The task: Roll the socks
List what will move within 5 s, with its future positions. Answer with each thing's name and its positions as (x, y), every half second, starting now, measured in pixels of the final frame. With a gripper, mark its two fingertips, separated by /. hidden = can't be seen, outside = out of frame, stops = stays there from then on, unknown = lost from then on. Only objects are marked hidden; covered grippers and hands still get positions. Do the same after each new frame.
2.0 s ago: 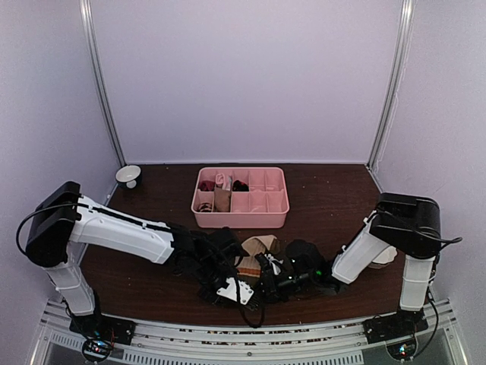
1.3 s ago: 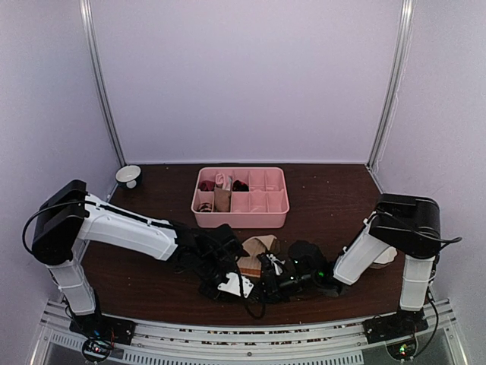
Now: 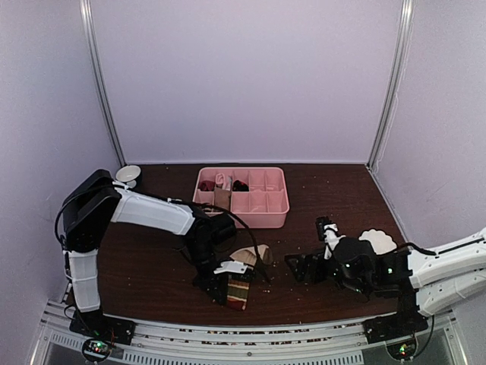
robot's left gripper: (224, 302)/(224, 303) (227, 298)/(227, 298) (226, 300)/(226, 300) (225, 301)/(225, 301) (223, 298)/(220, 302) (221, 262)/(217, 280) (218, 268)/(214, 284) (225, 288)/(218, 302) (227, 293)/(222, 302) (223, 298)/(222, 300) (231, 286)/(230, 287)
robot's right gripper: (286, 259)/(313, 252) (267, 308)/(284, 283) (231, 316)/(236, 298) (232, 308)/(234, 298) (233, 302)/(234, 301) (231, 310)/(231, 309) (232, 304)/(233, 303) (233, 302)/(233, 302) (233, 301)/(234, 301) (234, 300)/(235, 300) (236, 288)/(255, 285)

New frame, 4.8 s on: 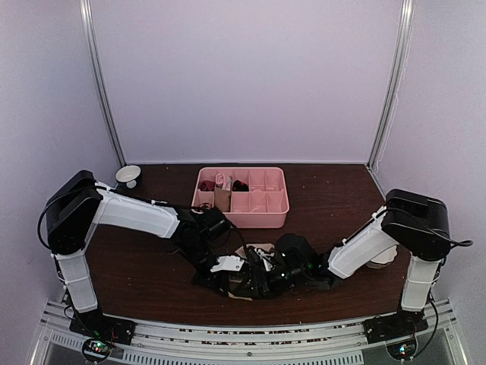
robot's left gripper: (227, 292)/(226, 294) (225, 293)/(225, 294) (227, 294)/(226, 295) (227, 296)/(227, 296) (224, 297)/(224, 297) (223, 292)/(221, 293) (214, 243)/(209, 268) (213, 258)/(206, 282) (228, 287)/(223, 296) (230, 292)/(230, 293) (229, 292)/(229, 292)
robot's right gripper: (235, 293)/(245, 294) (257, 287)/(279, 281) (287, 298)/(312, 281) (242, 322)/(250, 300) (233, 307)/(236, 293) (231, 295)/(231, 294) (234, 301)/(234, 300) (234, 299)/(235, 298) (235, 299)/(236, 298) (238, 299)/(239, 298) (259, 303)/(264, 298)

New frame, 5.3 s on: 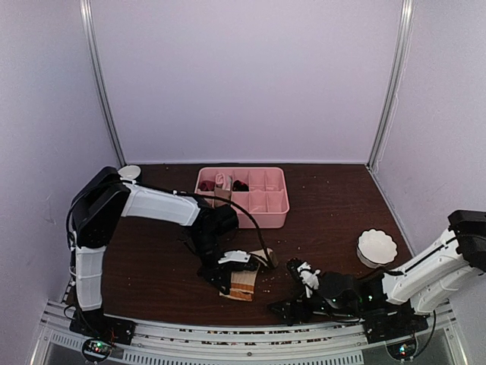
tan striped sock: (248, 272) (249, 271) (250, 271) (250, 270) (252, 269) (253, 270) (254, 271) (254, 272) (253, 272) (248, 278) (245, 283)
robot's left gripper: (228, 292)/(228, 293) (231, 292)/(231, 293) (231, 292)/(231, 293) (231, 292)/(231, 293) (227, 279)/(224, 289) (226, 268)/(217, 292) (237, 286)/(232, 296) (240, 283)/(235, 292) (239, 289)/(238, 290) (228, 296)/(228, 297) (229, 302)/(229, 302)
robot's right gripper: (268, 306)/(289, 289) (287, 301)/(308, 281) (246, 312)/(251, 295) (239, 299)/(241, 290) (243, 293)/(244, 291) (246, 295)/(247, 294) (247, 293)/(247, 293) (247, 294)/(247, 293) (252, 293)/(255, 291) (285, 282)/(305, 268) (306, 271)/(329, 257)

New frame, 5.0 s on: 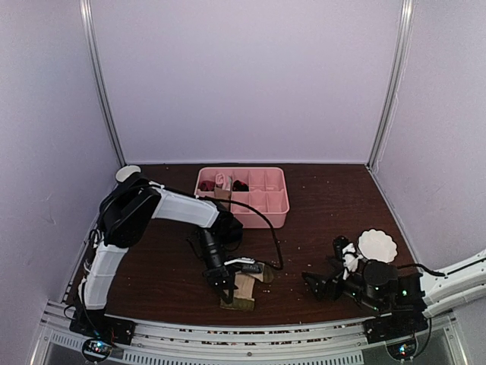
tan striped sock: (245, 284) (245, 283) (245, 283) (243, 281) (242, 280) (242, 280) (242, 281) (243, 279) (241, 273) (239, 274) (237, 278)
robot's left gripper: (230, 302)/(229, 302) (228, 300)/(228, 300) (228, 300)/(228, 300) (227, 295)/(226, 297) (221, 242)/(217, 269) (215, 252)/(207, 278) (231, 280)/(217, 302) (231, 286)/(226, 296) (231, 287)/(230, 289) (224, 290)/(224, 291) (224, 291)/(223, 292)
robot's right gripper: (303, 275)/(326, 259) (261, 320)/(268, 296) (234, 314)/(237, 298) (236, 301)/(236, 300) (238, 302)/(239, 301) (240, 298)/(241, 297) (240, 295)/(241, 295) (239, 294)/(240, 293) (254, 292)/(259, 289) (272, 286)/(280, 277) (258, 281)/(265, 272)

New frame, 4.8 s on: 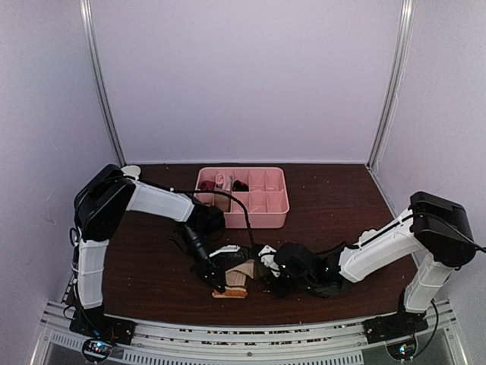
robot's right gripper: (260, 281)/(267, 272) (250, 270)/(258, 263) (252, 250)/(260, 247) (279, 262)/(302, 249) (254, 288)/(271, 263) (248, 271)/(255, 261) (247, 253)/(254, 246) (238, 257)/(259, 241) (251, 250)/(273, 239) (251, 258)/(255, 256) (244, 258)/(253, 257)

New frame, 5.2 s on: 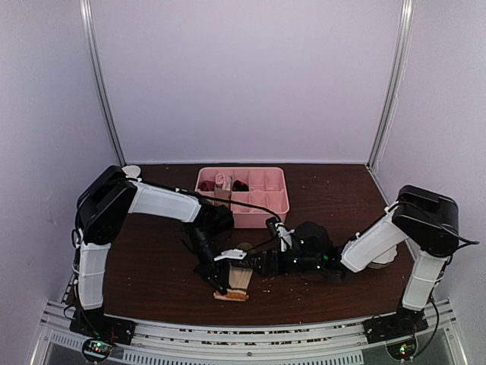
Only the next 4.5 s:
robot's right gripper: (245, 260)/(264, 254) (246, 270)/(263, 252) (269, 286)/(281, 257) (298, 255)/(320, 240) (268, 244)/(268, 244) (240, 243)/(240, 243) (260, 249)/(260, 249) (279, 253)/(289, 252) (258, 309)/(265, 293) (231, 300)/(233, 285)

